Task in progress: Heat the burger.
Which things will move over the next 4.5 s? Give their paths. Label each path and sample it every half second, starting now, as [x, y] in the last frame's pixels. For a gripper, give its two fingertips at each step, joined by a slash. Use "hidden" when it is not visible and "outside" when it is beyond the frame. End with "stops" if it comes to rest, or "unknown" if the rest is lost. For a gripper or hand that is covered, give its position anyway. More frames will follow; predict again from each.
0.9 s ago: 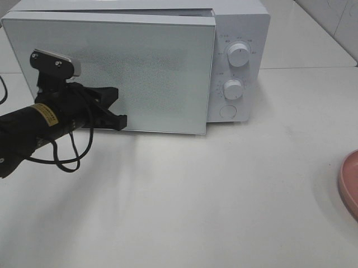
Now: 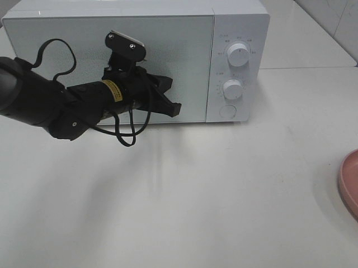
black robot gripper: [171, 82]/[180, 109] [188, 75]/[199, 100] [204, 70]/[213, 92] [220, 66]/[223, 83] outside outside outside outside outside outside

